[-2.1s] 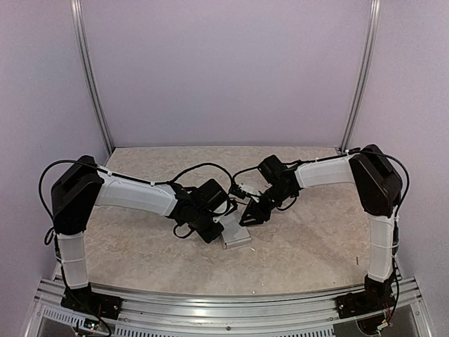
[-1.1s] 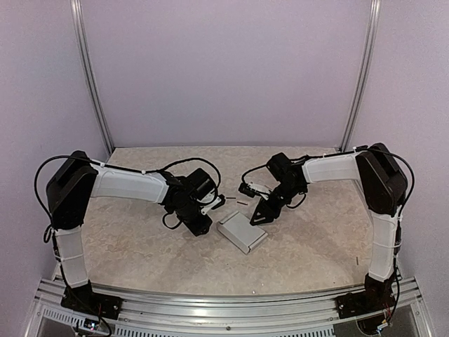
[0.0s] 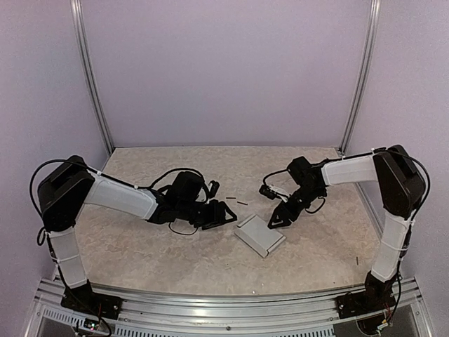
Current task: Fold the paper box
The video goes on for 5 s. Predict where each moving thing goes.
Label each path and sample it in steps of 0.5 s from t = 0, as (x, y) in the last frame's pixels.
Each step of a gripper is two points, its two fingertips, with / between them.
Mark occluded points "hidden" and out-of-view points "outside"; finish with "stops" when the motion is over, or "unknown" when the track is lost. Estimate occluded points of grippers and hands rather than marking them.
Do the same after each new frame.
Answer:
white paper box: (260, 235) (262, 235) (264, 235) stops
robot's left gripper: (224, 222)/(236, 218) (243, 222)/(253, 218) (237, 208)/(248, 206) (227, 226)/(237, 220) (242, 228)/(251, 222) (237, 209)/(244, 203) (241, 230)/(249, 223) (243, 231)/(251, 224) (242, 229)/(248, 222) (239, 228)/(247, 220) (244, 232)/(251, 224)
robot's right gripper: (269, 227)/(274, 221) (277, 219)/(285, 208) (291, 204)/(303, 189) (283, 223)/(289, 213) (281, 234)/(286, 225) (281, 235)/(286, 227) (279, 233)/(284, 226) stops

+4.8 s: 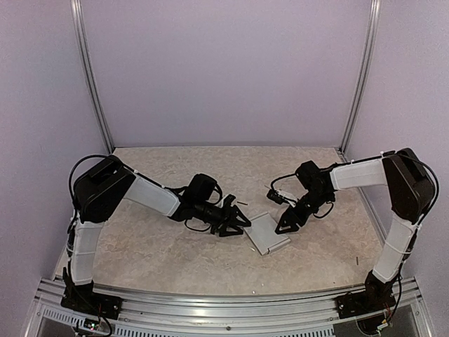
robot's left gripper: (242, 233)/(250, 225) (244, 231)/(251, 224) (238, 228)/(245, 222) (233, 203)/(244, 204) (238, 215)/(247, 218) (244, 221)/(251, 226) (243, 228)/(248, 231) (239, 229)/(246, 232) (239, 232)/(244, 234) (232, 231)/(240, 233) (239, 237)/(243, 239)
robot's right gripper: (277, 232)/(282, 225) (277, 232)/(282, 225) (277, 231)/(282, 225) (281, 221)/(287, 211) (273, 234)/(277, 221) (272, 234)/(276, 222) (272, 235)/(276, 223) stops

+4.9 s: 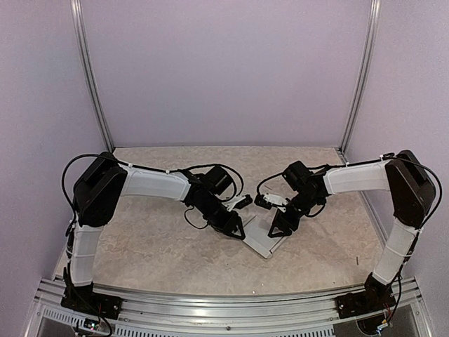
robot's left gripper: (239, 236)/(244, 239) (235, 233)/(240, 234) (235, 230)/(241, 232) (236, 229)/(242, 231) (238, 228)/(243, 230) (241, 225)/(246, 226) (239, 223)/(245, 224) (241, 224)/(247, 225) stops
robot's right gripper: (270, 236)/(274, 225) (270, 236)/(273, 225) (272, 234)/(276, 222) (276, 240)/(276, 221) (274, 261)/(269, 240) (271, 255)/(267, 239) (270, 258)/(266, 241) (270, 258)/(266, 241) (266, 253)/(264, 240) (268, 251)/(266, 237) (271, 253)/(268, 237)

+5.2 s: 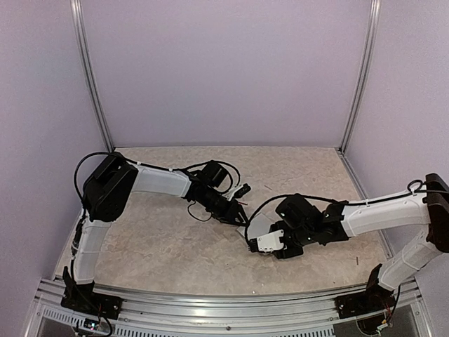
robot's left gripper: (243, 225)/(248, 225) (241, 221)/(246, 222) (241, 220)/(246, 220) (241, 220)/(246, 220) (241, 220)/(246, 220) (242, 220)/(247, 220) (242, 220)/(247, 220) (239, 210)/(245, 211) (241, 213)/(245, 216) (239, 228)/(242, 231) (243, 230)/(246, 232)
robot's right gripper: (273, 252)/(270, 235) (280, 249)/(278, 232) (273, 250)/(270, 229) (266, 255)/(263, 236) (266, 253)/(263, 235) (266, 250)/(264, 237) (268, 251)/(267, 234) (281, 251)/(279, 228) (278, 218)/(281, 200) (270, 228)/(274, 218) (270, 230)/(273, 223)

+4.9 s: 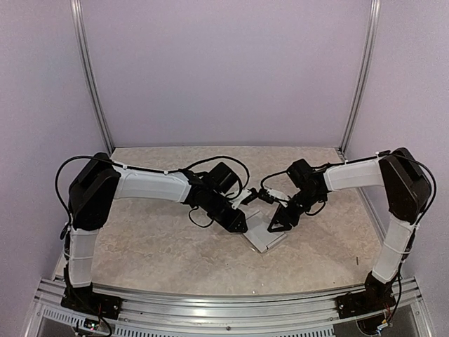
robot's left gripper: (243, 229)/(246, 231) (243, 231)/(246, 233) (244, 233)/(247, 235) (242, 235)/(245, 237) (242, 235)/(245, 236) (243, 235)/(246, 236) (250, 237)/(252, 239) (261, 248)/(263, 250) (259, 252)/(260, 254) stops

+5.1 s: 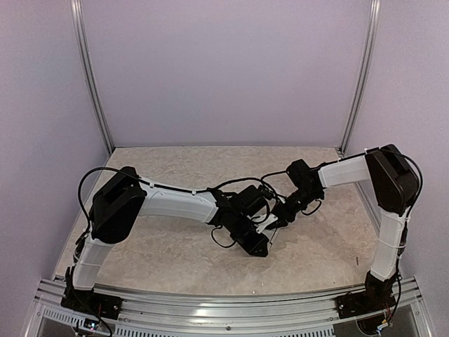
white paper box: (257, 230) (257, 230) (257, 230) (257, 230) (256, 230) (255, 228) (258, 230) (263, 234) (267, 237) (272, 237) (272, 237)
robot's left gripper: (264, 254)/(265, 255) (258, 250)/(259, 251) (268, 242)/(269, 243) (268, 249)/(268, 249) (268, 250)/(268, 250) (271, 247)/(271, 248) (254, 237)/(256, 240) (234, 233)/(241, 238) (238, 241)/(245, 245) (245, 233)/(251, 238) (235, 225)/(243, 230)
robot's right gripper: (265, 229)/(268, 224) (265, 228)/(268, 223) (265, 229)/(268, 223) (265, 229)/(268, 224) (265, 229)/(268, 224) (264, 228)/(267, 223) (266, 228)/(269, 223) (274, 232)/(277, 225) (276, 235)/(280, 226) (277, 236)/(281, 227) (283, 234)/(288, 224)

